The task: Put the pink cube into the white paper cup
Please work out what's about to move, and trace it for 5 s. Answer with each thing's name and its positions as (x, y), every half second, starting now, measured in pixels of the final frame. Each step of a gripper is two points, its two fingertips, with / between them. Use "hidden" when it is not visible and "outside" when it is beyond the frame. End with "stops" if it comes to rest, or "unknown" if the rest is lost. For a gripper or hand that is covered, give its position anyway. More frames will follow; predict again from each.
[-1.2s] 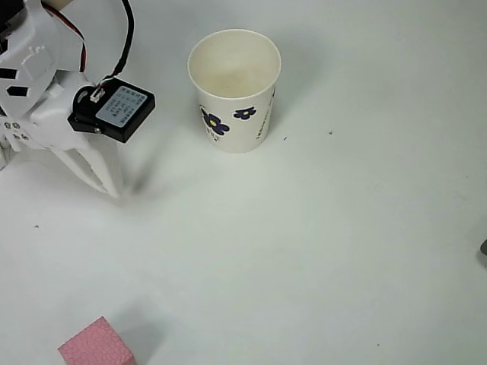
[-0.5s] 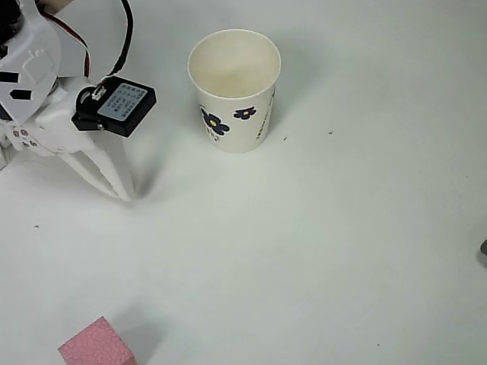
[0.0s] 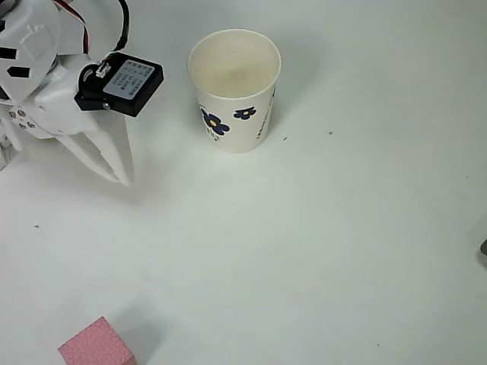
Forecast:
pink cube: (99, 355) (99, 355) (99, 355) (99, 355) (99, 355) (99, 357) (103, 335) (123, 258) (185, 112) (214, 46) (205, 29)
white robot gripper: (120, 182)/(129, 186) (108, 239)/(119, 245) (88, 284)/(108, 296) (61, 301)/(109, 329) (60, 326)/(123, 355) (70, 344)/(130, 363) (77, 323)/(135, 342) (91, 244)/(157, 265) (148, 109)/(218, 113) (180, 49)/(245, 42) (172, 27)/(234, 24)

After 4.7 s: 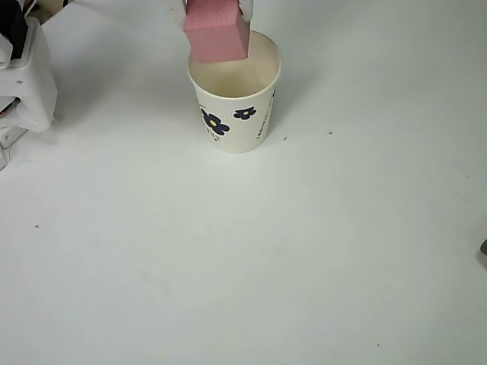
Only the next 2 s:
pink cube: (218, 28) (196, 30) (200, 34) (222, 31) (231, 78)
white robot gripper: (185, 30)/(247, 21) (164, 26)/(225, 27) (168, 33)/(230, 31) (189, 33)/(252, 23) (176, 48)/(258, 28)

